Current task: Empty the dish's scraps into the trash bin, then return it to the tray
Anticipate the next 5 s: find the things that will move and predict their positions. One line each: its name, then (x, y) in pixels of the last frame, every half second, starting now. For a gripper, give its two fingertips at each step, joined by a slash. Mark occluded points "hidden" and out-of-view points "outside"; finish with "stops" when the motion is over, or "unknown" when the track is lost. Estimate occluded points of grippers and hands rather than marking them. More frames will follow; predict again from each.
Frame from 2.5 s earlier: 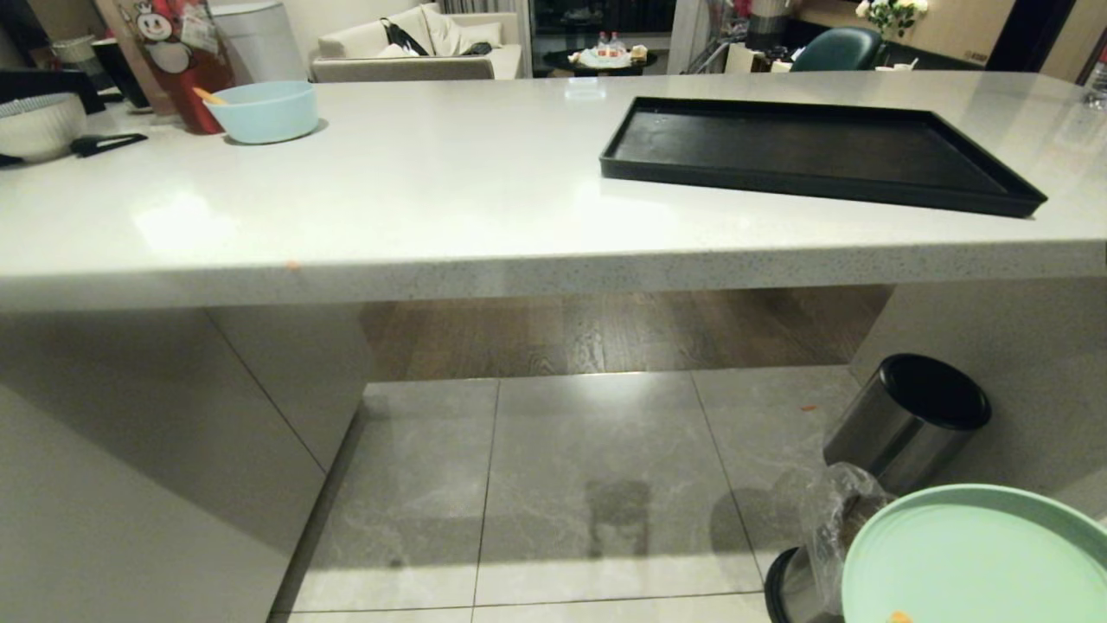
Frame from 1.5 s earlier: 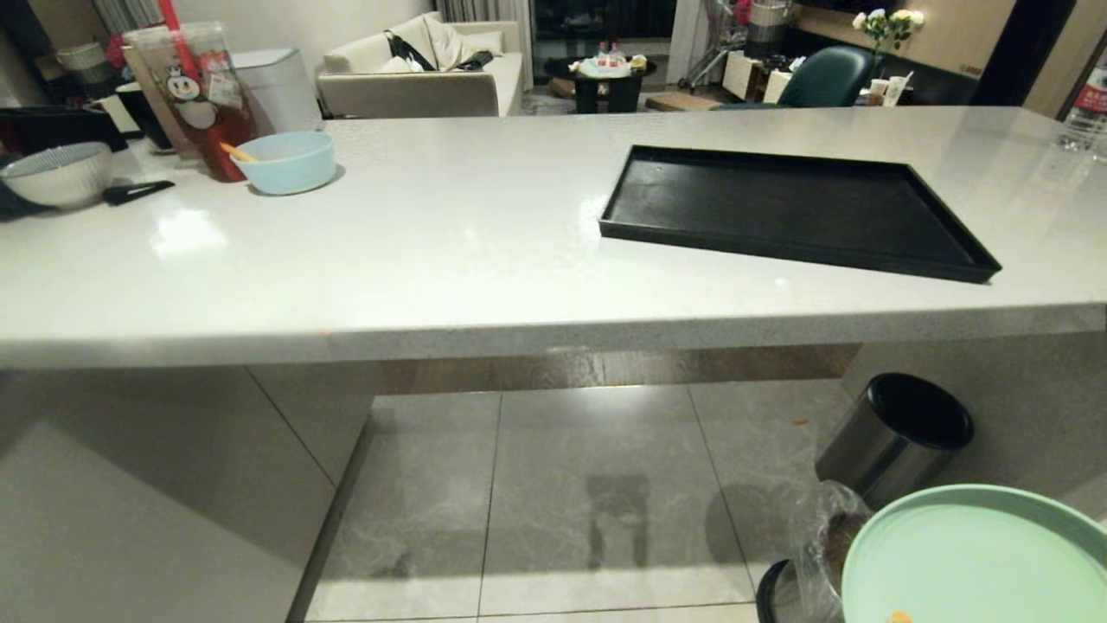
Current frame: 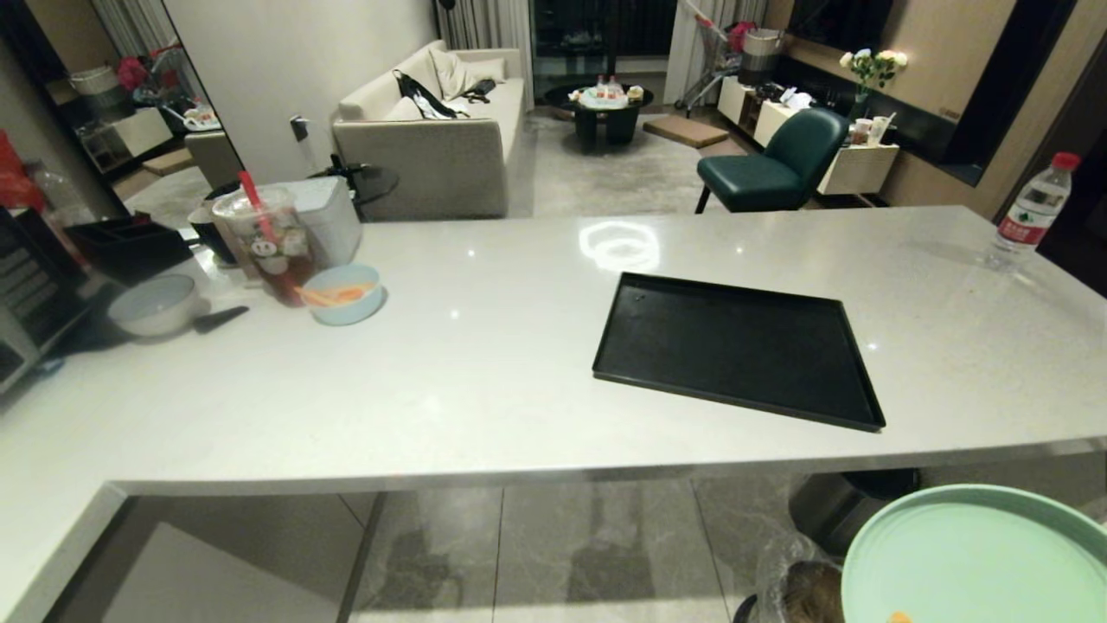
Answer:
mint green plate: (1008, 618) (1008, 618) (1008, 618) (1008, 618) (1008, 619) (1006, 614) (1004, 608) (991, 551) (957, 465) (914, 387) (874, 349)
robot's right gripper: outside outside outside outside outside outside outside outside (1094, 460)/(1098, 460) (1014, 394)/(1018, 396) (963, 376)/(966, 379)

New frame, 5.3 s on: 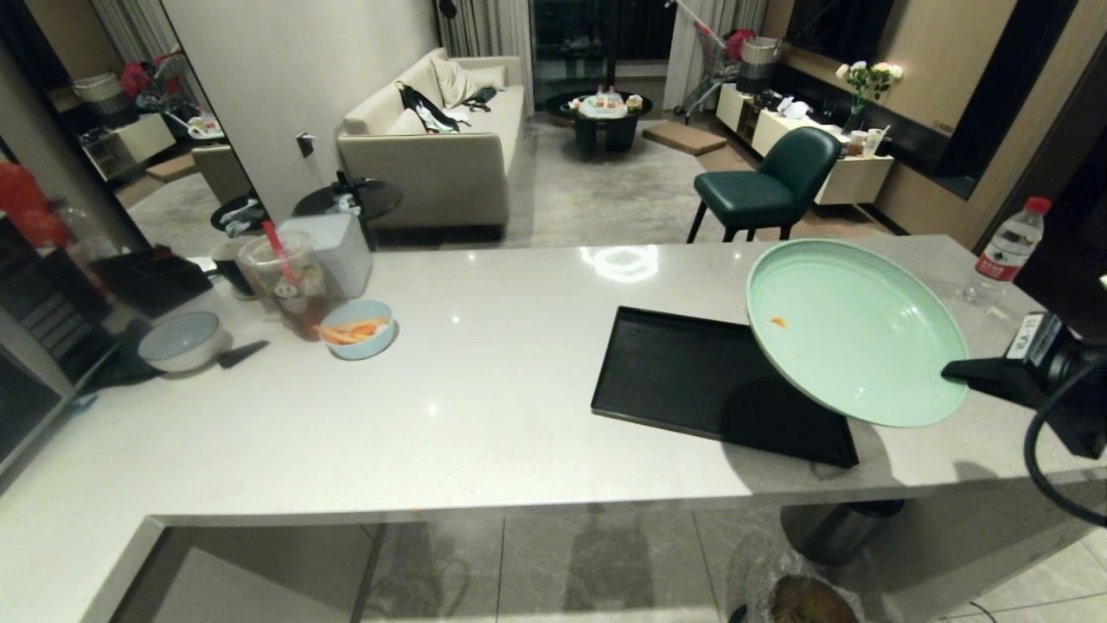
mint green plate: (858, 332) (816, 339) (774, 342) (742, 340) (724, 335) (715, 347) (711, 362) (711, 367) stops
robot's right gripper: (941, 371)/(944, 374) (895, 376)/(899, 379) (837, 373)/(840, 376) (805, 370)/(808, 373) (781, 364)/(783, 367) (774, 374)/(777, 376) (768, 389)/(771, 391) (767, 395)/(770, 397) (767, 398)/(770, 401) (766, 398)/(773, 404) (754, 382)/(791, 415)

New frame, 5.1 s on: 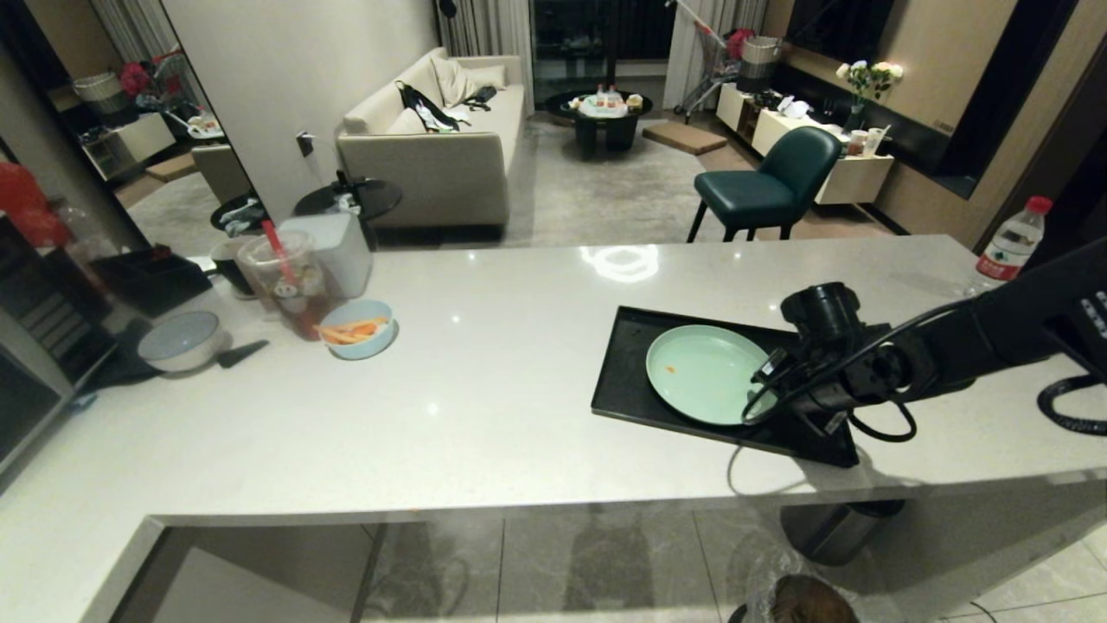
robot's right gripper: (754, 382)/(793, 416) (758, 373)/(810, 417) (776, 370)/(842, 413) (798, 369)/(875, 406) (850, 384)/(868, 392) (886, 402)/(888, 403) (923, 450)/(925, 450) (961, 505)/(964, 506) (1014, 547)/(1016, 547) outside outside

